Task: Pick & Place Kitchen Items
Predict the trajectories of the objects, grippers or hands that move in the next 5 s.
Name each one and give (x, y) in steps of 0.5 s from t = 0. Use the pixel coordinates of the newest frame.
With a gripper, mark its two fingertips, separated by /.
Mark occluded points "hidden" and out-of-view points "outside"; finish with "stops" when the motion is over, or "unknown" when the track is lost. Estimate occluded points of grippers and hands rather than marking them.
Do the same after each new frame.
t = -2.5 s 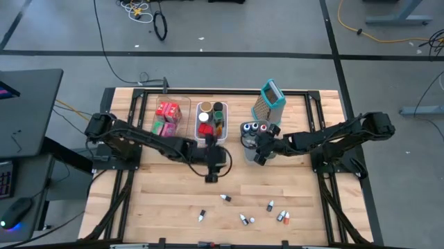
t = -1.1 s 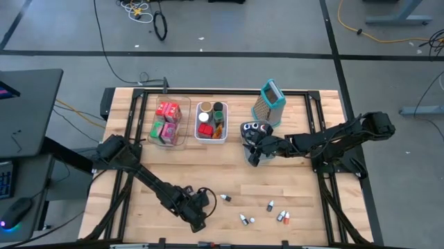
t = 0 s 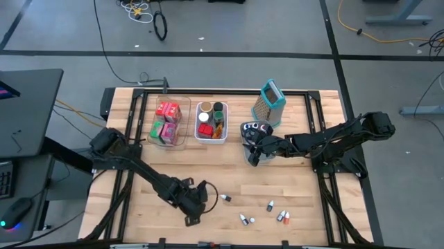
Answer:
small black dropper bottle with white cap: hidden hidden (195, 209) (195, 209) (196, 208) (196, 208) (196, 208) (196, 208) (202, 199) hidden hidden
robot's left gripper: (197, 202)/(198, 210) (194, 208)/(196, 218) (190, 209)/(192, 217) (191, 209)/(192, 214) (191, 209)/(192, 213) (192, 208)/(192, 212) (192, 208)/(193, 212) (192, 207)/(193, 212) (198, 199)/(199, 204) (213, 175)/(214, 179) (223, 158)/(224, 163)
robot's right gripper: (243, 144)/(246, 138) (243, 145)/(246, 139) (243, 145)/(246, 139) (242, 144)/(245, 138) (237, 141)/(240, 135) (237, 140)/(240, 135) (237, 140)/(240, 135) (237, 140)/(240, 135) (237, 140)/(240, 135) (235, 141)/(237, 134) (236, 148)/(238, 141)

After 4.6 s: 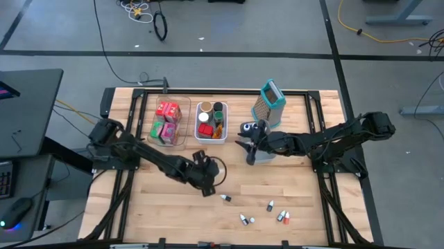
robot's left gripper: (215, 171)/(217, 176) (226, 157)/(227, 162) (230, 156)/(231, 161) (230, 154)/(231, 158) (231, 151)/(232, 156) (230, 147)/(233, 154) (230, 148)/(232, 155) (230, 148)/(232, 155) (230, 167)/(231, 175) (221, 186)/(219, 193) (223, 192)/(220, 200)
robot's right gripper: (235, 141)/(238, 134) (236, 155)/(236, 147) (235, 161)/(234, 153) (235, 162)/(233, 155) (234, 156)/(234, 153) (238, 149)/(238, 146) (256, 143)/(256, 140) (255, 144)/(255, 139) (246, 141)/(247, 135) (243, 143)/(245, 137) (243, 143)/(245, 137)

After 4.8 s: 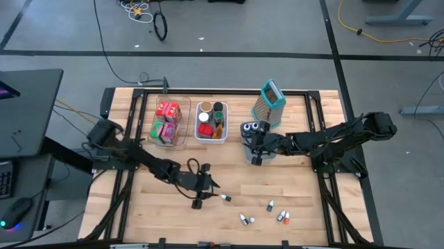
small black dropper bottle with white cap: (226, 198) (226, 198) (227, 196) (228, 174) (228, 160) (229, 157) (231, 154) (232, 151) (232, 151) (235, 149) (246, 145)
robot's left gripper: (219, 188)/(218, 196) (226, 194)/(223, 203) (226, 194)/(225, 199) (228, 173)/(228, 177) (226, 158)/(227, 162) (229, 154)/(230, 158) (229, 152)/(230, 155) (231, 148)/(232, 151) (231, 147)/(232, 151) (229, 146)/(231, 153) (227, 147)/(230, 155)
robot's right gripper: (243, 143)/(245, 137) (242, 144)/(244, 137) (241, 143)/(243, 137) (235, 154)/(235, 147) (235, 160)/(233, 153) (234, 158)/(233, 152) (234, 155)/(233, 149) (233, 155)/(233, 148) (233, 153)/(233, 149) (234, 153)/(234, 149) (256, 142)/(258, 139)

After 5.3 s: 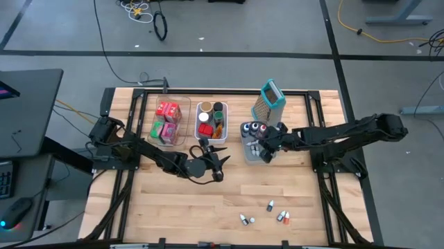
small white-capped dropper bottle: (252, 220) (252, 220) (252, 220) (252, 220) (252, 220) (252, 220) (251, 220) (251, 208) (252, 178) hidden hidden
robot's left gripper: (227, 148)/(230, 155) (227, 148)/(230, 156) (229, 158)/(231, 166) (228, 162)/(229, 170) stops
robot's right gripper: (259, 142)/(261, 139) (255, 141)/(258, 135) (243, 162)/(243, 153) (259, 201)/(252, 193) (258, 228)/(251, 221) (254, 224)/(249, 218) (252, 223)/(250, 220) (249, 216)/(249, 216) (251, 191)/(251, 191) (251, 145)/(251, 144) (250, 142)/(250, 141)

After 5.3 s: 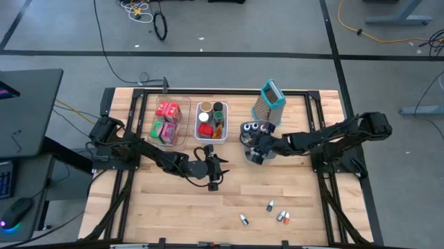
small dark dropper bottle with white cap: (270, 206) (270, 206) (270, 206) (270, 206) hidden hidden hidden hidden hidden (248, 146) (248, 146)
robot's left gripper: (228, 162)/(229, 170) (228, 162)/(229, 170) (229, 164)/(229, 172) (229, 164)/(229, 172) (229, 164)/(229, 172) (229, 164)/(229, 172) (229, 164)/(229, 172) (229, 164)/(230, 172) (229, 164)/(230, 172) (229, 164)/(230, 172) (234, 178)/(233, 186)
robot's right gripper: (249, 142)/(251, 138) (246, 157)/(246, 151) (254, 189)/(252, 182) (265, 214)/(259, 206) (268, 213)/(262, 207) (266, 211)/(264, 209) (244, 185)/(243, 183) (242, 146)/(243, 142) (247, 145)/(249, 140) (246, 146)/(248, 139) (250, 148)/(252, 141)

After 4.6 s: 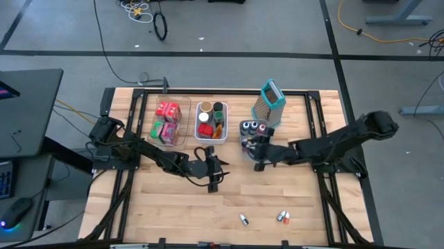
small dark labelled dropper bottle: (244, 219) (244, 219) (243, 222) (243, 223) (246, 223) (249, 223) (249, 223) (249, 223) (249, 223) (248, 222) (252, 182)
robot's left gripper: (229, 164)/(230, 172) (237, 182)/(236, 190) (247, 212)/(243, 218) (247, 215)/(243, 220) (253, 201)/(250, 205) (253, 181)/(251, 187) (235, 155)/(234, 162) (214, 157)/(214, 164) stops
robot's right gripper: (246, 147)/(248, 140) (250, 149)/(252, 141) (250, 149)/(253, 141) (251, 149)/(253, 142) (251, 150)/(253, 142) (256, 190)/(254, 181) (248, 207)/(246, 198) (252, 227)/(246, 215) (251, 233)/(243, 217) (249, 227)/(243, 216) (249, 195)/(246, 184)

